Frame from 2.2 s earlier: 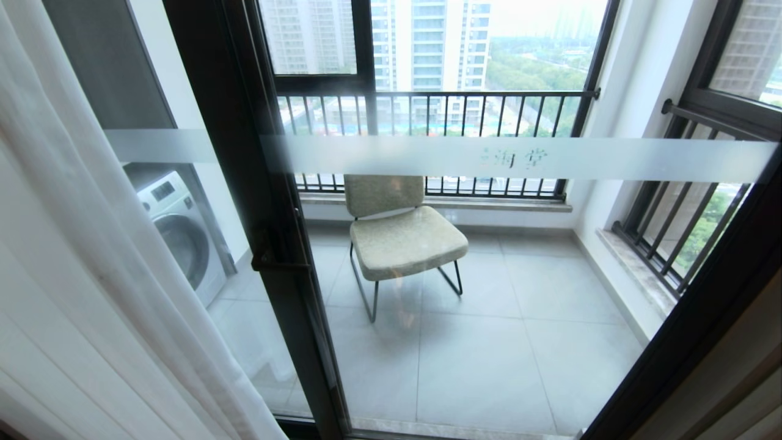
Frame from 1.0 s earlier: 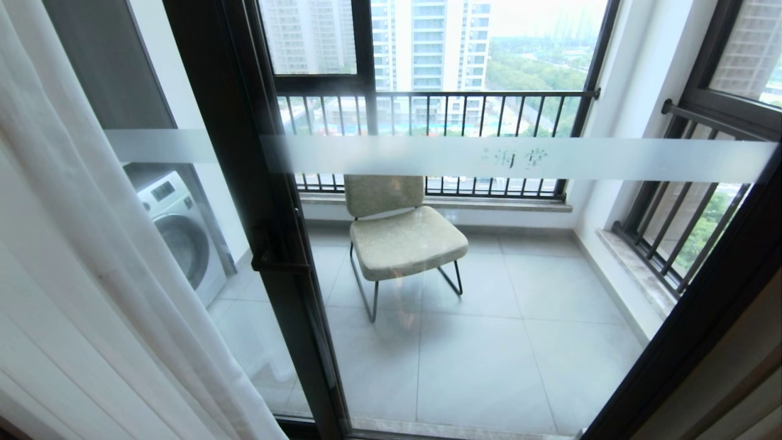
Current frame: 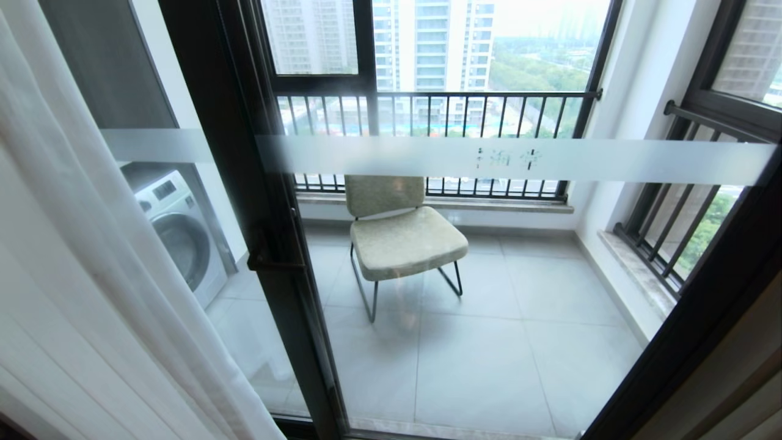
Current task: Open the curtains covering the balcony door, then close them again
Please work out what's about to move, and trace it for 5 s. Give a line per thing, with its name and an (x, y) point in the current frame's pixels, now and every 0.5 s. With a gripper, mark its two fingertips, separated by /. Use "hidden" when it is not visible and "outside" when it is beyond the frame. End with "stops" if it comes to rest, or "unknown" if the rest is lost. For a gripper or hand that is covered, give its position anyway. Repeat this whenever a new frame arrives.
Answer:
sheer white curtain: (86, 281) (73, 314) (66, 335) (61, 357) stops
sheer white curtain: hidden (748, 397) (730, 378) (716, 362) stops

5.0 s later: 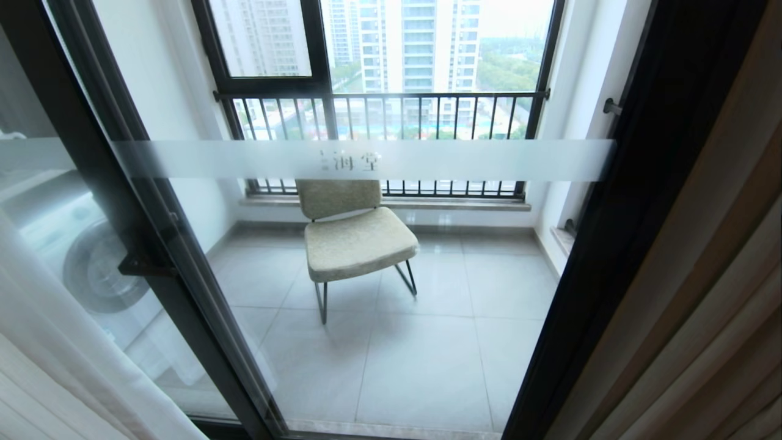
sheer white curtain: (715, 361) (715, 361) (715, 361) (700, 325) (670, 269) (656, 249) (658, 244) (663, 246) (665, 249) (665, 251) (670, 265)

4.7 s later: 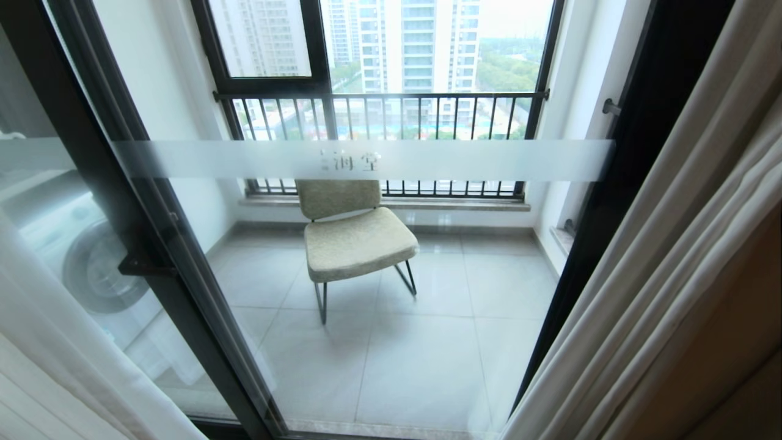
sheer white curtain: (61, 358) (65, 345) (69, 332) (80, 295) (97, 264) (120, 247) (150, 234) (187, 224) (230, 214) (280, 207) (318, 204)
sheer white curtain: (665, 252) (673, 271) (681, 291) (678, 296) (678, 305) (677, 303) (678, 297) (682, 296) (687, 294) (690, 293) (696, 299)
right gripper: outside outside outside outside outside (738, 95)/(743, 100) (728, 96)/(733, 101) (714, 98)/(719, 103) stops

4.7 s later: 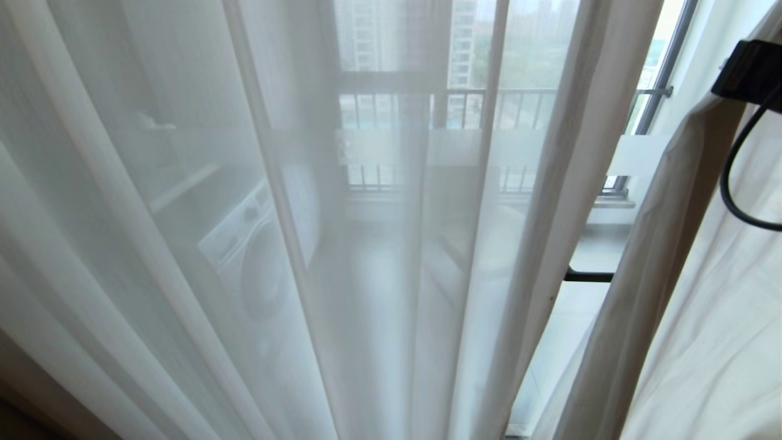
sheer white curtain: (305, 205) (328, 202) (351, 198) (357, 198) (352, 198) (334, 199) (272, 204) (239, 205) (227, 205) (240, 205) (299, 203)
sheer white curtain: (690, 293) (700, 304) (710, 314) (709, 318) (709, 312) (695, 272) (643, 243) (612, 230) (598, 227) (611, 229) (666, 251)
right gripper: (705, 97)/(710, 101) (715, 96)/(720, 101) (724, 95)/(729, 100) (744, 89)/(749, 95) outside (709, 10)/(714, 15) (553, 27)/(558, 33) (472, 45)/(477, 51) (447, 64)/(452, 70) (475, 69)/(480, 75) (611, 42)/(615, 48)

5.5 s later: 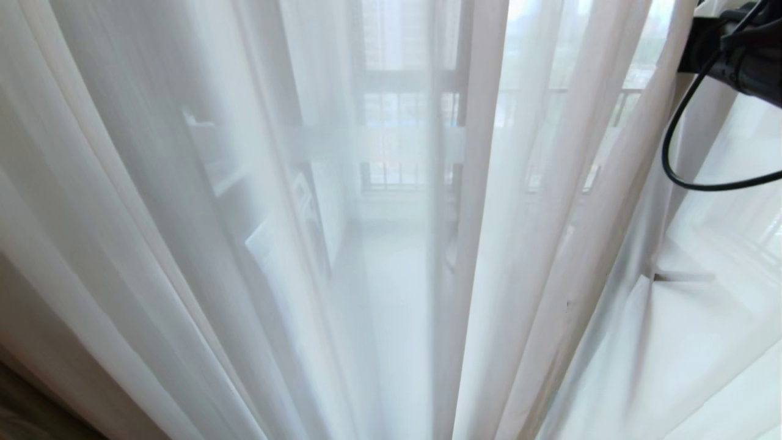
right gripper: (655, 43)/(659, 49) (690, 77)/(696, 84) (725, 112)/(733, 119) (748, 134)/(758, 142) outside outside outside (728, 71)/(731, 77) (641, 17)/(644, 24) (587, 6)/(593, 17) (571, 8)/(582, 24)

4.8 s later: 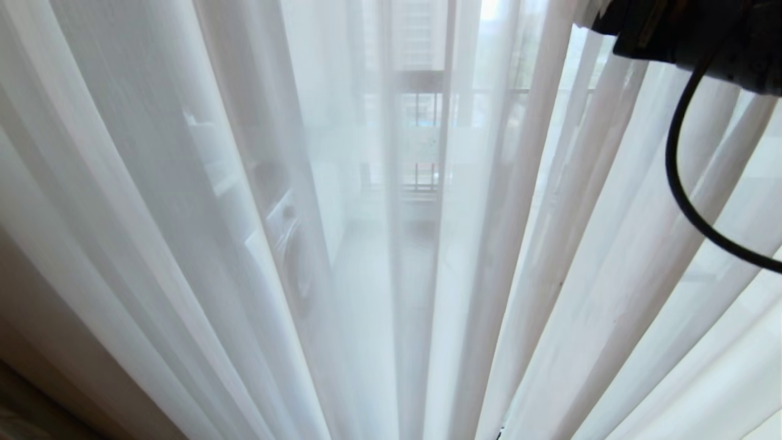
sheer white curtain: (315, 199) (315, 199) (305, 200) (301, 200) (305, 200) (318, 200) (351, 199) (380, 200) (397, 204) (404, 209) (406, 213)
sheer white curtain: (678, 257) (675, 256) (666, 251) (665, 251) (665, 251) (681, 264) (709, 317) (730, 366) (743, 396) (760, 418) hidden
right gripper: (565, 7)/(575, 22) (578, 10)/(589, 27) (556, 12)/(565, 29) (561, 30)/(565, 39) (574, 27)/(578, 33) (602, 9)/(605, 16) (697, 1)/(701, 3) outside outside outside outside

